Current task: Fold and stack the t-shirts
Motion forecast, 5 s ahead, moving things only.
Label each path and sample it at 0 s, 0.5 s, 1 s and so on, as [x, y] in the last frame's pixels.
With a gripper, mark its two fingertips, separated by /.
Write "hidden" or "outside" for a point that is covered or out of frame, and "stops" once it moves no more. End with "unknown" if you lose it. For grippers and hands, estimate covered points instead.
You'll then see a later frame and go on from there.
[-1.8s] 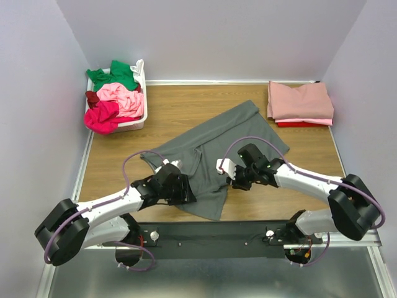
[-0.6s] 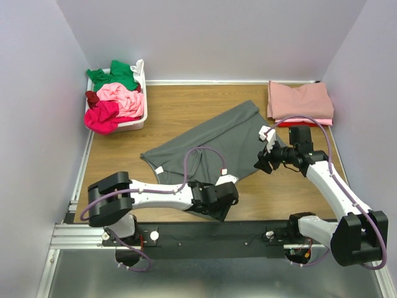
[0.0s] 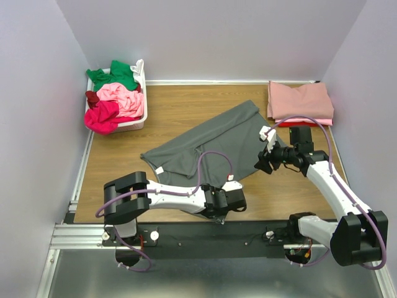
dark grey t-shirt: [215, 156] [215, 156] [215, 156] [215, 156] [215, 156] [214, 155] [212, 153] [211, 150] [210, 147] stops
robot's left gripper: [216, 217]/[218, 218] [211, 217]/[211, 217] [212, 215]/[212, 215] [211, 216]/[211, 216] [212, 215]/[212, 215] [210, 208]/[210, 208] [201, 192]/[201, 192] [195, 175]/[195, 175] [177, 161]/[177, 161] [170, 156]/[170, 156] [168, 152]/[168, 152]
robot's right gripper: [254, 166]/[260, 155] [257, 167]/[263, 156] [276, 158]/[284, 152] [287, 147]/[295, 145] [285, 150]/[289, 149] [286, 146]/[286, 146] [284, 139]/[284, 139] [280, 134]/[280, 134] [276, 128]/[276, 128] [273, 127]/[273, 127] [268, 123]/[268, 123]

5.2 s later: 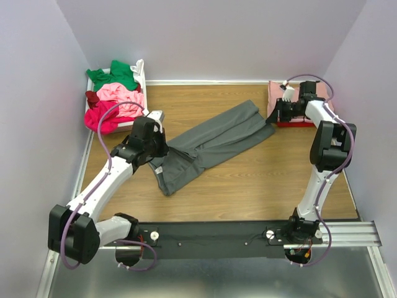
robot's left gripper: [168, 149]/[168, 149] [167, 148]/[167, 148] [168, 146]/[168, 146] [169, 145]/[169, 145] [170, 143]/[170, 143] [169, 142]/[169, 142] [160, 142]/[172, 142] [157, 158]/[168, 155] [158, 167]/[167, 164] [158, 169]/[168, 166] [165, 179]/[175, 174]
robot's right gripper: [267, 121]/[267, 121] [266, 120]/[266, 120] [268, 121]/[268, 121] [272, 120]/[272, 120] [270, 113]/[274, 114] [265, 118]/[269, 118] [250, 134]/[253, 132] [201, 158]/[201, 155] [187, 167]/[187, 167] [201, 144]/[210, 129] [226, 151]/[230, 132]

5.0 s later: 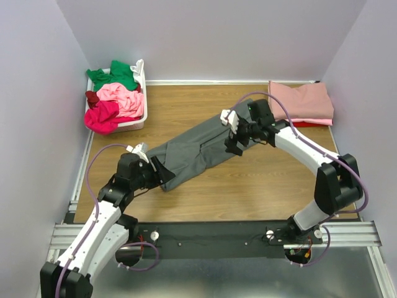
robot's left gripper: [165, 179]/[175, 174] [167, 189]/[176, 182] [163, 193]/[173, 186] [166, 187]/[166, 187] [164, 184]/[164, 184] [161, 182]/[161, 182] stops
robot's right gripper: [226, 151]/[230, 132] [230, 165]/[232, 146] [232, 163]/[235, 145] [234, 164]/[236, 145] [256, 144]/[259, 125] [256, 140]/[256, 123] [257, 130]/[257, 130] [257, 132]/[257, 132] [258, 122]/[262, 115] [258, 145]/[257, 132] [257, 149]/[255, 136]

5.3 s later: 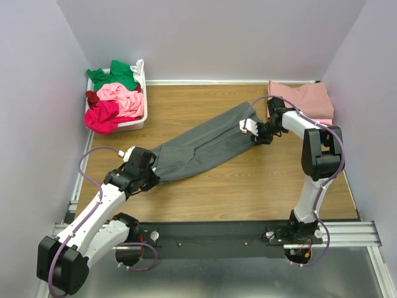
dark grey t-shirt: [207, 145] [209, 150] [223, 163] [224, 167] [223, 168] [223, 168] [222, 168] [222, 167] [228, 156] [234, 149] [236, 147]
robot's left gripper: [158, 181]/[158, 181] [159, 182]/[159, 182] [160, 183]/[160, 183] [157, 186]/[170, 178] [146, 143]/[165, 141] [132, 141]/[153, 145] [126, 142]/[148, 147] [126, 142]/[148, 146] [126, 141]/[148, 146] [131, 140]/[152, 144] [170, 134]/[185, 131]
robot's right gripper: [256, 145]/[256, 139] [259, 149]/[259, 149] [274, 182]/[274, 182] [259, 172]/[258, 157] [188, 155]/[188, 144] [162, 158]/[167, 151] [163, 155]/[167, 147] [164, 153]/[166, 150] [178, 133]/[178, 133] [205, 96]/[218, 90] [231, 129]/[241, 115]

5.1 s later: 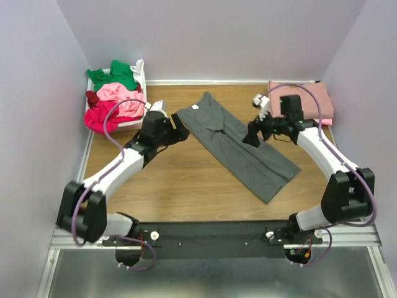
dark grey t-shirt: [237, 147] [237, 147] [237, 147] [229, 144] [215, 139] stops
robot's left gripper: [174, 135]/[188, 130] [182, 133]/[190, 129] [184, 130]/[191, 126] [180, 123]/[180, 123] [164, 108]/[174, 106] [185, 99]/[203, 110] [235, 169]/[244, 180] [241, 179]/[248, 186] [236, 182]/[242, 189] stops
robot's right gripper: [242, 140]/[252, 128] [252, 146]/[261, 136] [252, 146]/[261, 136] [251, 146]/[260, 136] [251, 155]/[257, 144] [260, 180]/[259, 161] [275, 170]/[276, 149] [277, 171]/[281, 152] stops

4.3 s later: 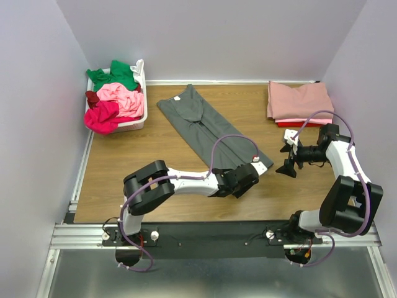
dark grey t-shirt: [213, 138] [213, 138] [213, 142] [211, 151] [211, 153] [210, 155] [208, 153] [205, 146] [203, 140] [202, 138] [202, 137]
robot's left gripper: [235, 182]/[242, 190] [236, 183]/[242, 190] [236, 189]/[236, 189] [223, 208]/[223, 208] [223, 209]/[223, 209] [220, 212]/[220, 212] [221, 211]/[221, 211] [203, 173]/[203, 173] [186, 144]/[186, 144] [189, 142]/[189, 142] [181, 137]/[188, 138]
robot's right gripper: [276, 170]/[280, 152] [275, 171]/[279, 152] [275, 173]/[278, 153] [261, 195]/[254, 176] [259, 204]/[254, 190] [253, 194]/[253, 194] [250, 181]/[250, 181] [231, 150]/[231, 150] [216, 130]/[216, 130] [218, 128]/[218, 128] [213, 124]/[215, 120]

